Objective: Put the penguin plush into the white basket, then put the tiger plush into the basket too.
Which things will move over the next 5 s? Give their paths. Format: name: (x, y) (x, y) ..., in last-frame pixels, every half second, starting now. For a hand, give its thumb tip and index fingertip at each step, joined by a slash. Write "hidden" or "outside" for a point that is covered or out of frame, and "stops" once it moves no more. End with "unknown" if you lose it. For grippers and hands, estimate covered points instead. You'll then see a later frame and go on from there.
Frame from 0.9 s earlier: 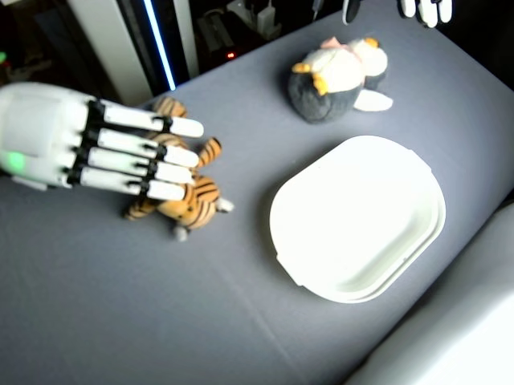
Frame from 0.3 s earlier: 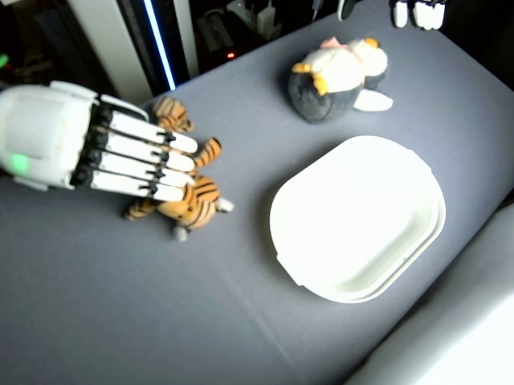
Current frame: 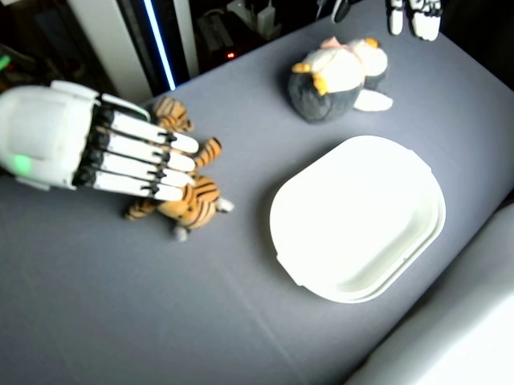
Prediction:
grey and white penguin plush: (338, 79) (338, 79) (338, 79) (352, 65) (389, 83) (411, 125) (418, 167) stops
left robot hand: (149, 120)/(197, 147) (150, 120)/(198, 146) (149, 123)/(197, 147) (149, 124)/(196, 148) (150, 128)/(196, 152) (151, 131)/(197, 154) (150, 131)/(197, 152) (148, 126)/(194, 135) (145, 121)/(190, 119) (144, 122)/(188, 116) (148, 141)/(191, 149)
right robot hand: (337, 21)/(395, 33) (330, 42)/(376, 76) (341, 46)/(372, 91) (357, 31)/(385, 59) (391, 42)/(428, 72) (409, 73)/(462, 105) (408, 99)/(475, 126) (385, 72)/(452, 82) (363, 44)/(428, 38) (345, 23)/(408, 5) (341, 27)/(401, 22)

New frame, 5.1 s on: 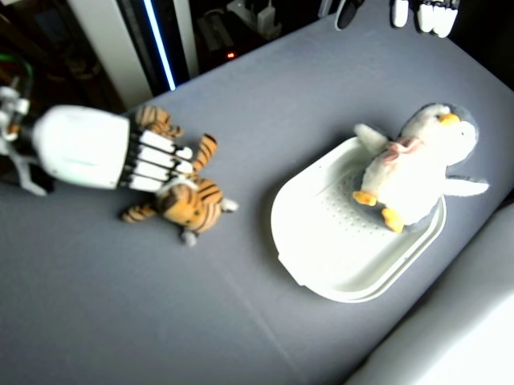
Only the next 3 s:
orange striped tiger plush: (172, 176) (169, 184) (234, 173) (320, 236) (331, 219) stops
left robot hand: (149, 144)/(191, 154) (160, 154)/(193, 158) (219, 136)/(263, 131) (314, 192)/(349, 192) (328, 165)/(404, 144) (229, 131)/(299, 111) (167, 107)/(211, 124)
right robot hand: (340, 28)/(399, 26) (337, 26)/(398, 27) (337, 28)/(396, 31) (337, 32)/(394, 39) (336, 34)/(392, 39) (338, 30)/(400, 18) (344, 18)/(390, 2)

